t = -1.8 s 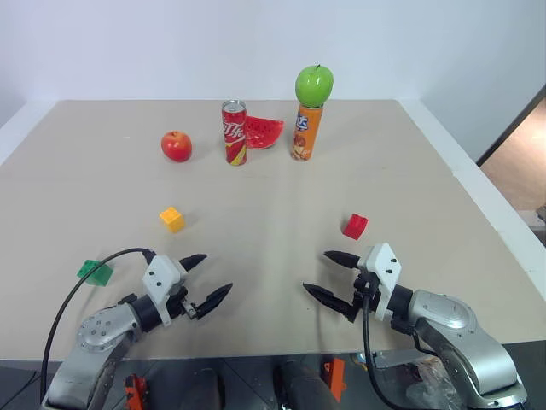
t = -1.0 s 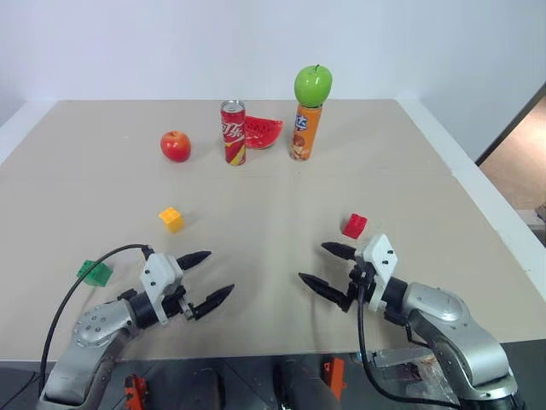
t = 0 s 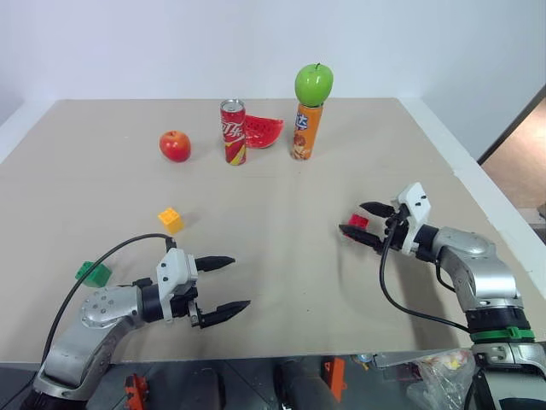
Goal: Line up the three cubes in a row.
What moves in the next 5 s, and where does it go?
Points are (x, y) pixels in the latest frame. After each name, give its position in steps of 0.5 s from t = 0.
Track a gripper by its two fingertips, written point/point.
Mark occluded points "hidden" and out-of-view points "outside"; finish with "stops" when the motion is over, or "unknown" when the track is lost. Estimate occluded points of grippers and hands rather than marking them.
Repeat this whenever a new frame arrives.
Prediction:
red toy block: (355, 226) (355, 226) (354, 226) (347, 226) (315, 231) (284, 236) (269, 243) (267, 250) stops
left gripper: (235, 260)/(251, 302) (236, 260)/(252, 301) (237, 260)/(253, 301) (235, 260)/(252, 299) (222, 259)/(243, 293) (209, 258)/(234, 288) (202, 261)/(228, 289) (202, 261)/(227, 290) (203, 259)/(228, 289) (149, 254)/(186, 270) (78, 254)/(125, 258)
right gripper: (359, 205)/(339, 225) (358, 210)/(340, 228) (356, 216)/(341, 230) (347, 220)/(334, 232) (315, 223)/(305, 239) (283, 226)/(275, 246) (267, 232)/(262, 253) (265, 238)/(261, 259) (259, 237)/(258, 266) (250, 224)/(250, 262) (246, 215)/(243, 256)

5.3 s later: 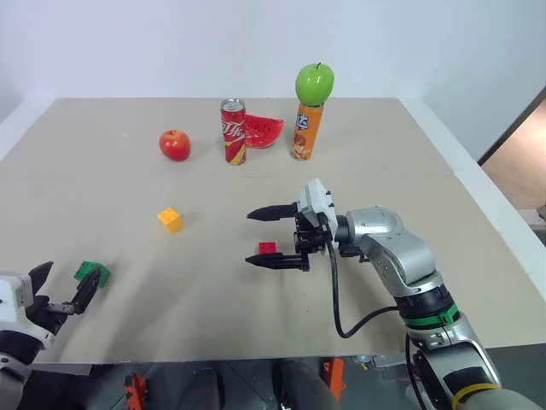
green toy block: (95, 273) (93, 275) (90, 276) (125, 269) (164, 260) (212, 250) (228, 255) (223, 255) stops
left gripper: (53, 261)/(99, 266) (61, 265)/(105, 269) (78, 273)/(108, 274) (117, 266)/(141, 272) (161, 256)/(177, 268) (212, 243)/(220, 261) (228, 246)/(234, 267) (223, 247)/(229, 267) (222, 245)/(228, 266) (211, 230)/(215, 265) (176, 202)/(197, 233)
right gripper: (247, 216)/(245, 259) (249, 220)/(249, 265) (252, 222)/(253, 267) (255, 222)/(255, 267) (258, 220)/(259, 265) (266, 214)/(264, 259) (270, 217)/(267, 262) stops

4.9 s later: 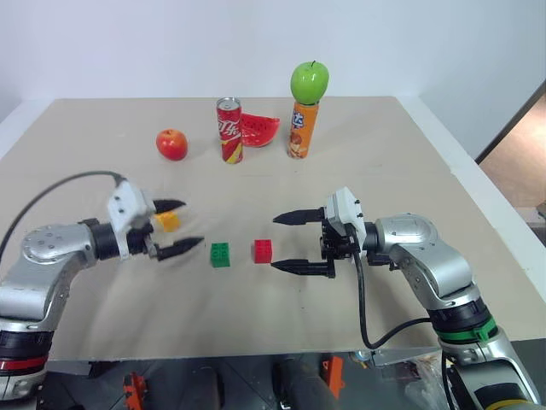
yellow toy block: (168, 219) (168, 219) (167, 219) (166, 219) (164, 218) (172, 240) (175, 254) (176, 260) (179, 261) (175, 263) (175, 263)
left gripper: (186, 203)/(204, 238) (135, 197)/(168, 211) (152, 203)/(179, 220) (161, 208)/(180, 223) (161, 215)/(177, 224) (171, 237)/(185, 251) (175, 248)/(187, 267) (176, 252)/(186, 272) (180, 252)/(189, 273) (183, 245)/(183, 282) (155, 193)/(176, 222)
right gripper: (272, 220)/(270, 264) (273, 220)/(271, 262) (274, 212)/(270, 252) (276, 206)/(270, 244) (278, 206)/(270, 244) (277, 204)/(271, 244) (279, 205)/(273, 246) (281, 208)/(276, 248) (284, 210)/(278, 251) (283, 211)/(278, 252) (283, 202)/(276, 240)

